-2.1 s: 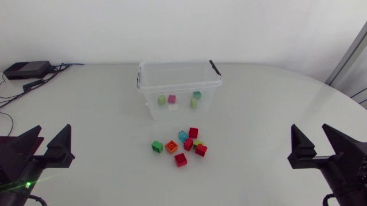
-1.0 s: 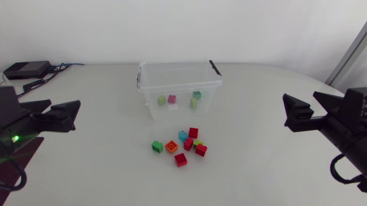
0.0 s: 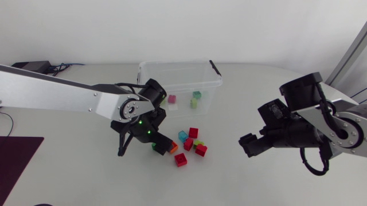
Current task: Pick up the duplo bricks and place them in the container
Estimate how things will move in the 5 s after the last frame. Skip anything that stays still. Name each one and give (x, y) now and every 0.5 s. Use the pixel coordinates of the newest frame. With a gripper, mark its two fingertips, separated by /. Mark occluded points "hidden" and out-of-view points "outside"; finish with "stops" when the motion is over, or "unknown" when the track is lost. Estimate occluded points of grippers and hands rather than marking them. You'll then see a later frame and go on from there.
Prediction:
green duplo brick: (157, 146) (155, 146) hidden hidden hidden (167, 100) (168, 102) (170, 105) stops
orange duplo brick: (171, 147) (171, 147) (171, 147) (171, 147) (171, 147) (171, 147) (171, 147) (171, 147) (167, 136) (163, 125) (157, 100)
red duplo brick: (201, 150) (201, 150) (201, 150) (200, 150) (206, 138) (216, 112) (205, 104) (194, 96) (189, 98) (184, 100) (181, 101)
lime duplo brick: (198, 145) (198, 145) (198, 144) (198, 144) (204, 131) (215, 106) (206, 101) (196, 96) (190, 96) (184, 97) (181, 97)
robot's left gripper: (147, 141)/(164, 152) (154, 143)/(161, 148) (149, 119)/(156, 123) (147, 88)/(155, 91) (156, 74)/(164, 76) (146, 53)/(167, 57) (157, 101)/(173, 117) (161, 131)/(172, 149) (166, 138)/(176, 155) (167, 145)/(171, 151) (153, 104)/(159, 110)
robot's right gripper: (238, 146)/(260, 136) (225, 145)/(246, 131) (200, 163)/(215, 143) (198, 159)/(206, 147) (207, 149)/(210, 144) (220, 109)/(225, 104) (209, 67)/(214, 64) (193, 69)/(205, 62) (208, 76)/(230, 63) (200, 134)/(219, 116) (188, 167)/(206, 152)

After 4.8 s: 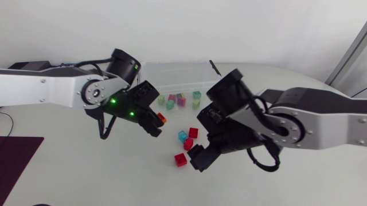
green duplo brick: (170, 105) (170, 105) hidden hidden (163, 104) (163, 102) (164, 102) hidden hidden hidden hidden
orange duplo brick: (161, 119) (152, 72) (148, 50) (151, 47) (188, 90) (202, 109) stops
red duplo brick: (181, 160) (181, 160) (181, 160) (183, 159) (209, 112) (209, 70) (189, 83) (181, 106) (181, 106) hidden hidden
robot's left gripper: (157, 121)/(162, 127) (150, 77)/(157, 80) (147, 56)/(154, 58) (150, 52)/(158, 54) (161, 61)/(176, 65) (147, 75)/(165, 85) (170, 120)/(183, 134) (173, 123)/(185, 138) (175, 129)/(186, 145) (175, 127)/(186, 142) (179, 138)/(184, 143)
robot's right gripper: (190, 160)/(210, 143) (176, 161)/(194, 148) (171, 162)/(188, 153) (179, 161)/(186, 157) (206, 122)/(214, 120) (200, 63)/(209, 63) (188, 67)/(205, 65) (216, 86)/(238, 84) (222, 97)/(244, 94) (224, 103)/(245, 100) (226, 114)/(247, 109)

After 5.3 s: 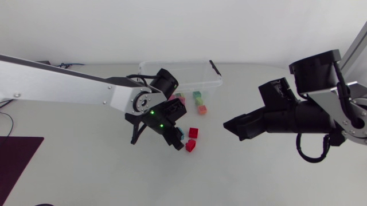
translucent blue duplo brick: (179, 133) (176, 56) (174, 110) stops
red duplo brick: (190, 145) (190, 145) (190, 145) hidden hidden hidden hidden (189, 95) stops
robot's left gripper: (175, 136)/(179, 142) (173, 61)/(180, 66) (159, 53)/(176, 60) (128, 59)/(148, 67) (109, 78)/(131, 87) (93, 99)/(118, 110) (77, 106)/(105, 116) (61, 111)/(91, 119) (48, 118)/(80, 124) (40, 122)/(73, 125) (40, 125)/(74, 127)
robot's right gripper: (222, 128)/(242, 121) (203, 147)/(221, 131) (190, 163)/(203, 144) (185, 155)/(198, 140) (189, 153)/(193, 147) (192, 104)/(198, 98) (182, 72)/(191, 67) (188, 76)/(209, 63) (191, 124)/(206, 106) (189, 146)/(199, 128) (188, 147)/(196, 130)

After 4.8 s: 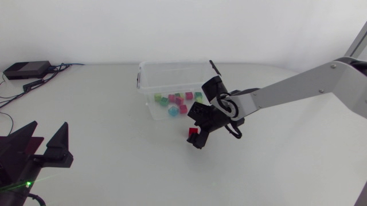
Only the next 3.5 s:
red duplo brick: (193, 133) (193, 133) (196, 116) (191, 62) hidden (193, 100) stops
robot's right gripper: (188, 144)/(196, 127) (191, 145)/(194, 135) (200, 130)/(203, 122) (185, 72)/(191, 67) (176, 70)/(192, 60) (233, 35)/(265, 22) (307, 66)/(349, 57) (306, 105)/(347, 100)

